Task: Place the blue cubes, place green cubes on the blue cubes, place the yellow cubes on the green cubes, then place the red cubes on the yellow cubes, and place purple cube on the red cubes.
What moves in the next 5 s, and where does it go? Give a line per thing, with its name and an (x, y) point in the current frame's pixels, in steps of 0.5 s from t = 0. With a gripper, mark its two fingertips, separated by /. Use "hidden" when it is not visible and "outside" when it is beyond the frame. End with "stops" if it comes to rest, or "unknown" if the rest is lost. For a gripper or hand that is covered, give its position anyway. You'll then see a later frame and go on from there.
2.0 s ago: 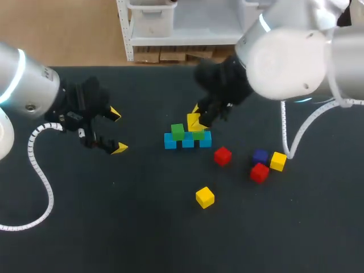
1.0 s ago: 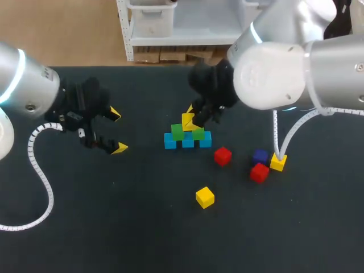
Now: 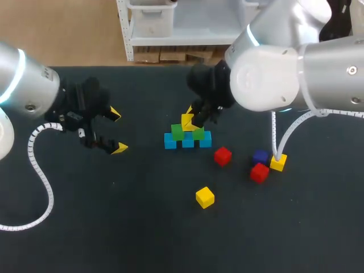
robot's right gripper: (189, 127)/(189, 119) (188, 127)/(188, 119) (188, 128)/(188, 119) (188, 128)/(188, 119) (188, 132)/(188, 116) (203, 124)/(203, 99) (261, 133)/(246, 107) (300, 142)/(274, 118) (313, 158)/(283, 136) (305, 163)/(276, 147) (297, 164)/(273, 152)

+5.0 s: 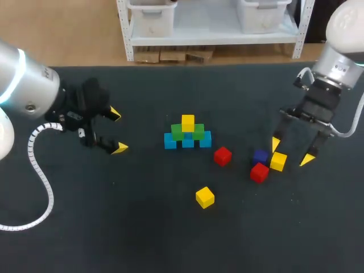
yellow cube: (278, 162) (278, 162) (283, 163) (274, 146) (261, 123) (243, 114) (221, 114) (212, 119) (205, 119) stops
robot's right gripper: (297, 164)/(273, 152) (296, 166)/(270, 154) (290, 163)/(276, 158) (290, 157)/(278, 153) (274, 121)/(265, 114) (239, 113)/(236, 104) (222, 116)/(222, 106) (213, 121)/(213, 111) (206, 121)/(206, 112) (204, 123)/(204, 113) (203, 123)/(203, 114)

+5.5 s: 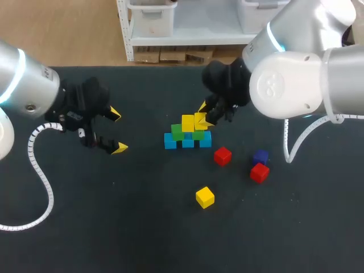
robot's right gripper: (202, 123)/(202, 114) (201, 124)/(201, 115) (202, 126)/(202, 113) (207, 124)/(208, 98) (219, 124)/(219, 117) (215, 124)/(215, 123) (214, 122)/(214, 122) (212, 121)/(212, 121) (211, 121)/(211, 120) (211, 124)/(211, 124) (211, 126)/(211, 125)

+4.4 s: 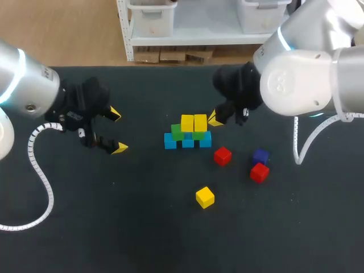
robot's left gripper: (117, 119)/(123, 147) (117, 119)/(123, 147) (117, 119)/(123, 147) (117, 119)/(123, 147) (118, 119)/(124, 147) (139, 134)/(152, 164) (164, 161)/(179, 193) (184, 175)/(199, 207) (186, 179)/(201, 209) (192, 185)/(208, 214) (192, 186)/(209, 213)
robot's right gripper: (212, 123)/(212, 123) (210, 125)/(210, 125) (221, 131)/(220, 130) (246, 140)/(237, 119) (247, 143)/(236, 116) stops

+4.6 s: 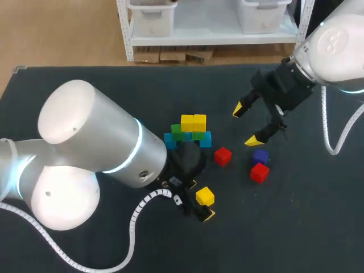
yellow cube: (205, 197) (205, 197) (205, 196) (190, 183) (157, 163) (135, 144) (142, 130) (151, 125) (159, 124) (165, 123) (169, 123)
robot's left gripper: (193, 186)/(209, 214) (193, 187)/(209, 213) (198, 193)/(204, 203) (185, 180)/(189, 190) (152, 159)/(151, 170) (123, 131)/(120, 141) (137, 123)/(135, 132) (148, 120)/(146, 128) (157, 119)/(156, 128) (163, 119)/(162, 127) (166, 118)/(165, 126)

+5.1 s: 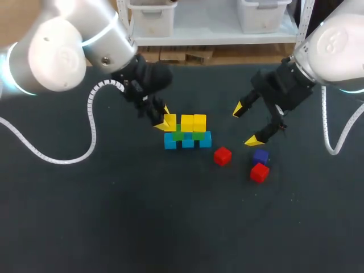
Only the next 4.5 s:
robot's left gripper: (167, 118)/(166, 127) (169, 118)/(168, 126) (171, 117)/(170, 125) (172, 118)/(171, 126) (171, 119)/(170, 127) (172, 119)/(171, 127) (172, 119)/(171, 128) (171, 115)/(170, 129) (159, 117)/(157, 128) (162, 128)/(162, 128)

